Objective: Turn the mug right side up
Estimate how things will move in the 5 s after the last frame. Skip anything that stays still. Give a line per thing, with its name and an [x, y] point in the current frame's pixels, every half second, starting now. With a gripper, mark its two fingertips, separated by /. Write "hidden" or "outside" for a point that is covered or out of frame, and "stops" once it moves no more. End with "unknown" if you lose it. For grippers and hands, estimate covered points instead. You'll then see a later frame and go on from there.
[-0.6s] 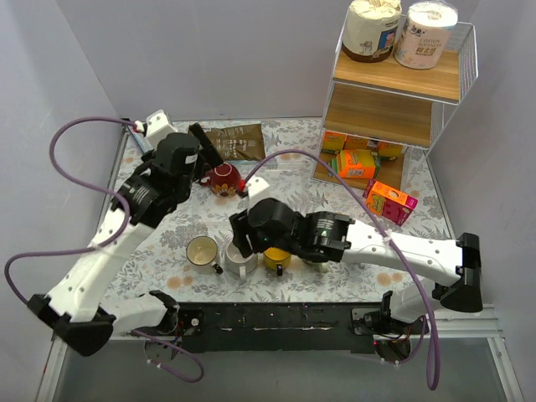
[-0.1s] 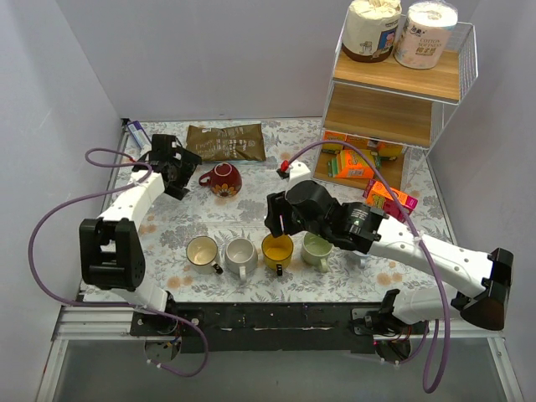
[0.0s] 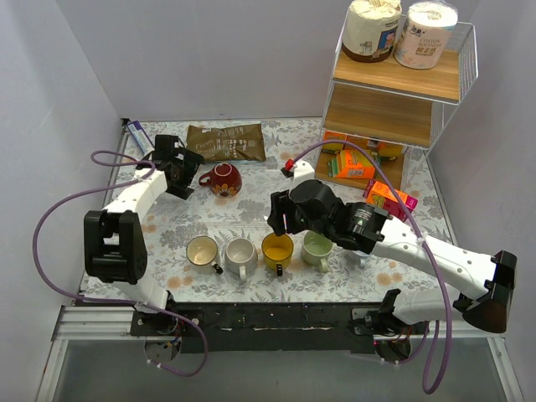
red floral mug: [224, 179] [224, 179] [225, 180] [230, 183] [232, 185] [232, 185] [233, 186] [234, 187] [234, 185] [232, 180] [246, 163]
robot's left gripper: [194, 188]/[203, 164] [198, 174]/[208, 152] [202, 169]/[215, 153] [208, 186]/[219, 173] [227, 197]/[238, 188] [212, 188]/[232, 179] [212, 193]/[234, 192] [223, 194]/[233, 194] [226, 193]/[230, 193] [228, 191]/[230, 191] [241, 175]/[242, 174]
robot's right gripper: [268, 221]/[287, 214] [282, 218]/[301, 212] [281, 221]/[299, 215] [280, 223]/[296, 218] [282, 227]/[297, 222] [280, 228]/[295, 223] [279, 230]/[293, 226] [281, 232]/[295, 228] [281, 232]/[295, 227] [279, 232]/[293, 227] [264, 227]/[280, 223]

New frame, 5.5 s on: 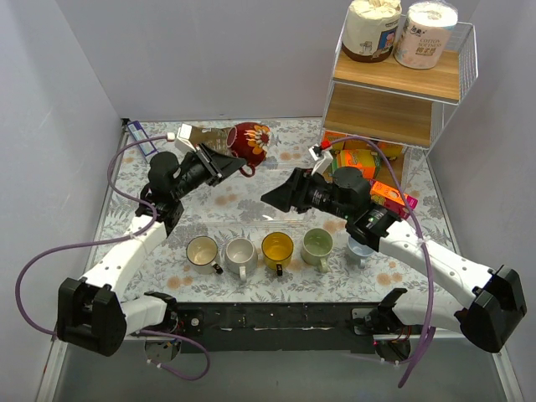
red floral mug: [250, 144] [274, 147] [272, 148] [273, 151] [306, 160] [379, 179] [413, 211] hidden [411, 238] [406, 241] [404, 242]
light blue mug: [362, 245] [362, 245] [362, 245] [362, 245] [362, 245] [362, 245] [362, 245] [362, 245] [362, 245] [359, 243] [352, 237]
robot's left gripper: [245, 161]/[246, 160] [263, 168]/[263, 168] [266, 173]/[266, 173] [268, 175]/[268, 176] [268, 182]/[274, 179] [264, 193]/[275, 187] [260, 197]/[274, 191] [257, 196]/[271, 192] [254, 194]/[270, 190] [252, 194]/[268, 191] [250, 185]/[267, 183]
robot's right gripper: [262, 197]/[274, 196] [257, 183]/[263, 181] [264, 182]/[264, 182] [266, 184]/[268, 184] [296, 190]/[299, 190] [364, 209]/[369, 211] [393, 239]/[398, 242] [397, 252]/[401, 256] [386, 260]/[390, 264] [380, 258]/[390, 268] [377, 235]/[399, 257]

